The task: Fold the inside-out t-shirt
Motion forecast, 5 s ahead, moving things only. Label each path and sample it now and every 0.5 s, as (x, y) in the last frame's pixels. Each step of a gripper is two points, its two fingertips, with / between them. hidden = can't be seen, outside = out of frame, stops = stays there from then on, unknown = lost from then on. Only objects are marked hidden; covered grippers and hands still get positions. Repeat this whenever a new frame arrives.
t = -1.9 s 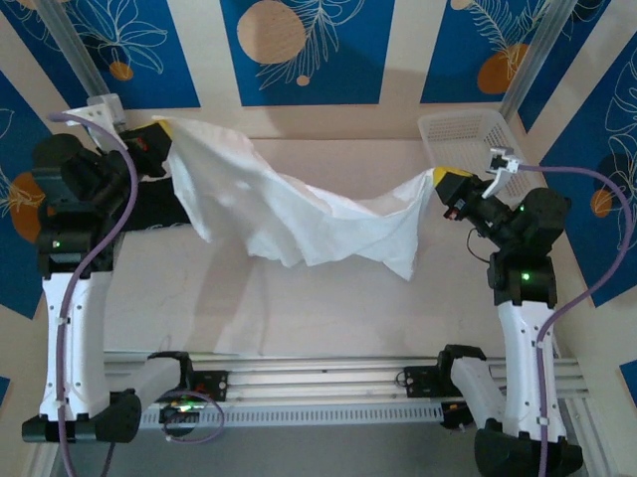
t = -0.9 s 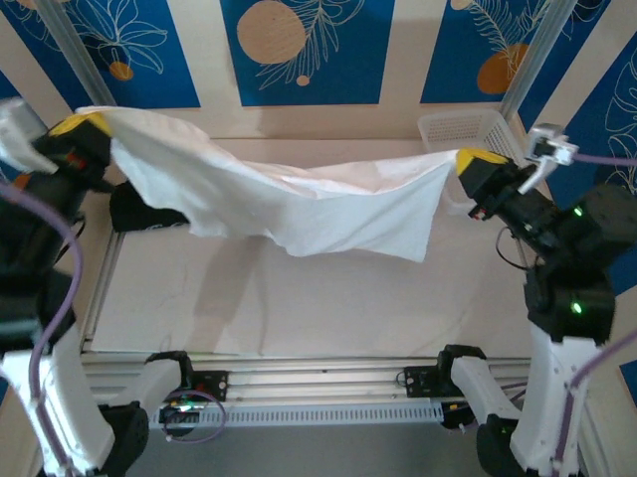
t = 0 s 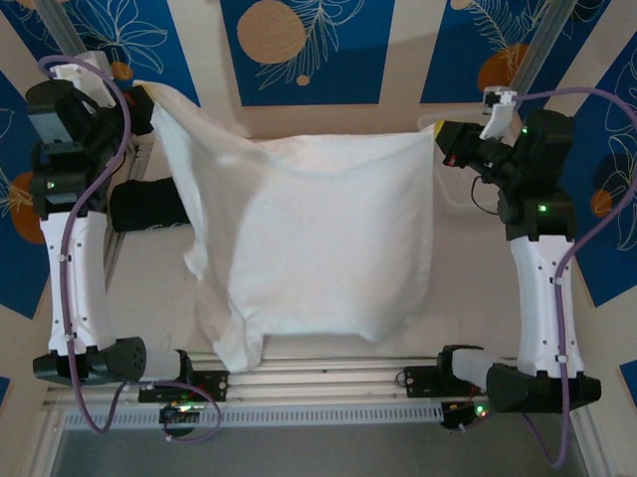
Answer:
white t-shirt: (303, 228) (254, 196) (297, 216) (284, 235) (286, 245) stops
robot's left gripper: (144, 91)/(144, 91) (135, 115)/(135, 115) (63, 105)/(63, 105) (75, 24)/(75, 24) (205, 103)/(218, 100) (204, 155)/(223, 145) (273, 238)/(291, 232) (287, 265)/(305, 261) (289, 265)/(306, 262) (289, 265)/(306, 262) (251, 264)/(277, 262)
robot's right gripper: (438, 123)/(439, 123) (418, 177)/(419, 177) (506, 160)/(507, 160) (516, 110)/(517, 110) (398, 112)/(405, 112) (384, 168)/(401, 170) (395, 281)/(415, 286) (403, 295)/(414, 299) (419, 285)/(420, 285) (423, 280)/(427, 280) (412, 288)/(429, 295)

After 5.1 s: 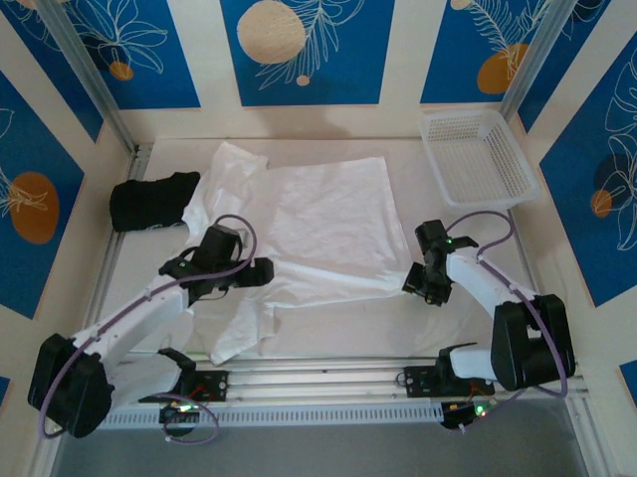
white t-shirt: (286, 243) (285, 243) (285, 243) (285, 242) (285, 242) (284, 241) (287, 219) (285, 213) (282, 212) (284, 213) (296, 223)
robot's left gripper: (240, 272)/(268, 270) (219, 298)/(248, 293) (201, 314)/(230, 302) (199, 342)/(223, 329) (206, 341)/(223, 332) (218, 333)/(219, 333) (201, 272)/(201, 272) (199, 239)/(199, 239) (184, 208)/(199, 196) (199, 249)/(214, 235) (210, 263)/(225, 249)
robot's right gripper: (411, 291)/(427, 298) (412, 290)/(415, 292) (414, 282)/(415, 282) (414, 278)/(414, 278) (413, 276)/(413, 276) (414, 272)/(414, 273) (417, 259)/(418, 259) (405, 234)/(406, 235) (388, 204)/(399, 206) (375, 231)/(385, 232) (400, 250)/(409, 251)

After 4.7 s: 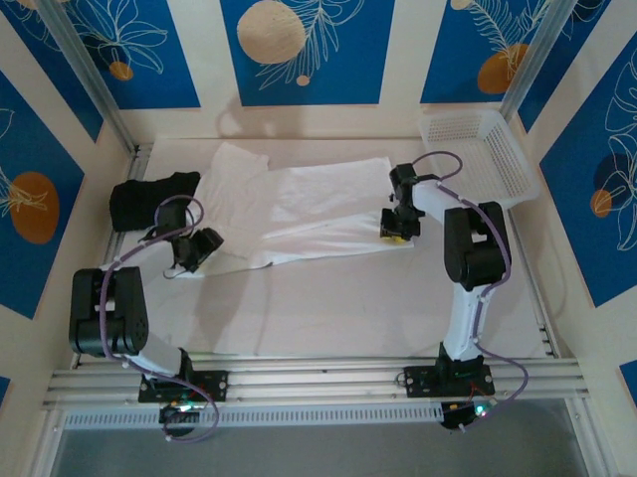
white t-shirt: (286, 214) (303, 230) (311, 236) stops
robot's left gripper: (204, 258)/(218, 243) (223, 275)/(239, 262) (214, 276)/(229, 263) (211, 288)/(223, 276) (210, 288)/(222, 276) (210, 288)/(223, 276) (210, 288)/(223, 276) (209, 289)/(222, 277) (205, 268)/(221, 256) (227, 235)/(247, 231) (246, 233)/(262, 233)
robot's right gripper: (387, 237)/(396, 238) (423, 269)/(431, 271) (321, 259)/(335, 249) (252, 277)/(264, 261) (246, 261)/(257, 249) (284, 211)/(298, 204) (267, 254)/(281, 242) (303, 225)/(305, 224) (276, 241)/(287, 234) (276, 243)/(283, 238) (282, 241)/(283, 240)

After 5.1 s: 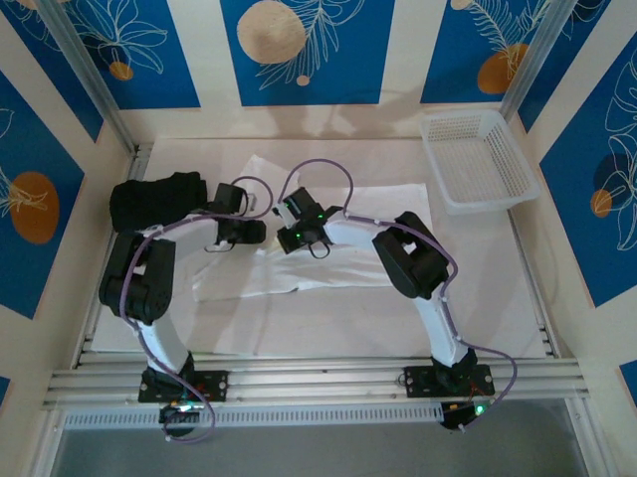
white t-shirt: (311, 236) (311, 236) (311, 236) (311, 238) (311, 245) (311, 253) (308, 263) stops
robot's left gripper: (248, 233)/(262, 234) (254, 233)/(254, 233) (241, 216)/(242, 216) (219, 217)/(232, 215) (232, 261)/(250, 254) (232, 279)/(249, 270) (222, 260)/(241, 249) (229, 217)/(249, 208) (224, 194)/(244, 187) (234, 186)/(253, 181) (245, 184)/(253, 182)
robot's right gripper: (283, 240)/(283, 239) (288, 235)/(288, 234) (298, 228)/(299, 227) (314, 233)/(319, 232) (386, 253)/(408, 259) (399, 263)/(416, 274) (399, 240)/(421, 250) (401, 207)/(425, 210) (405, 203)/(429, 205) (405, 204)/(425, 206) (410, 204)/(417, 204)

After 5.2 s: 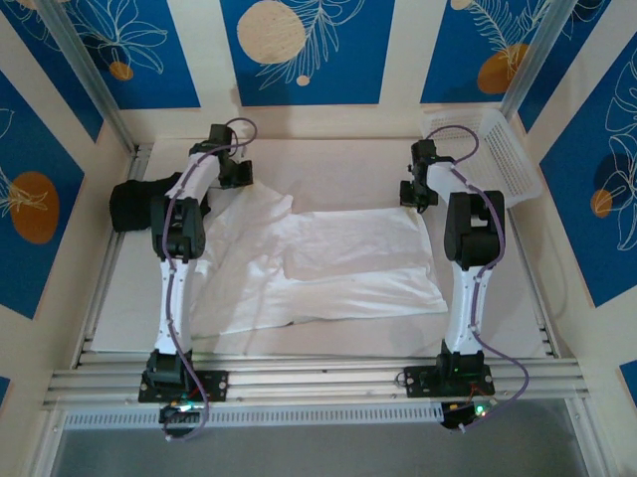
white t-shirt: (308, 265) (308, 265) (310, 277) (310, 286) stops
robot's left gripper: (251, 183)/(251, 183) (234, 178)/(234, 178) (217, 227)/(217, 227) (207, 271)/(207, 271) (205, 300)/(219, 290) (223, 264)/(237, 254) (217, 257)/(230, 246) (216, 260)/(229, 249) (209, 251)/(226, 238) (180, 281)/(204, 263) (184, 288)/(208, 270)
robot's right gripper: (412, 204)/(414, 204) (421, 198)/(422, 198) (433, 234)/(434, 234) (441, 256)/(442, 257) (399, 243)/(418, 245) (256, 265)/(271, 253) (257, 274)/(259, 272) (261, 293)/(262, 292) (276, 330)/(281, 322) (252, 304)/(260, 295) (238, 327)/(243, 321)

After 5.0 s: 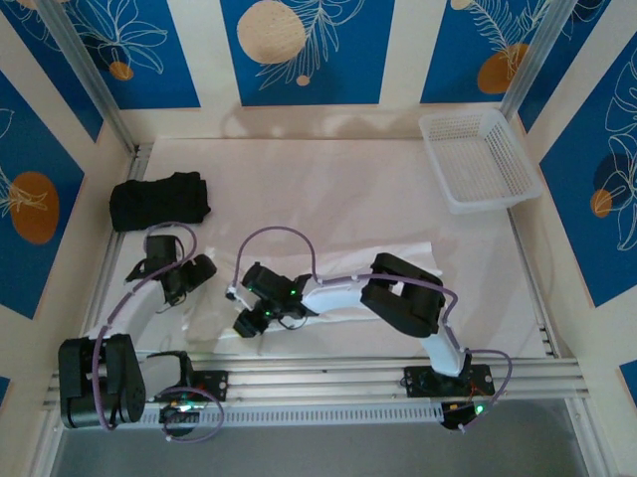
white t-shirt: (310, 288) (310, 288) (311, 287) (283, 277) (248, 265) (224, 259) (247, 264) stops
robot's left gripper: (184, 289)/(208, 270) (201, 292)/(229, 279) (220, 289)/(232, 285) (230, 280)/(230, 280) (160, 224)/(160, 224) (237, 225)/(246, 228) (259, 241)/(284, 243) (250, 263)/(274, 259) (299, 269)/(317, 271) (260, 243)/(281, 238) (289, 235)/(309, 231)
robot's right gripper: (238, 328)/(243, 321) (249, 312)/(256, 302) (264, 305)/(272, 296) (277, 297)/(286, 289) (327, 269)/(338, 263) (351, 269)/(363, 264) (342, 276)/(355, 271) (318, 274)/(331, 269) (351, 257)/(366, 255) (316, 266)/(331, 263) (302, 277)/(309, 276)

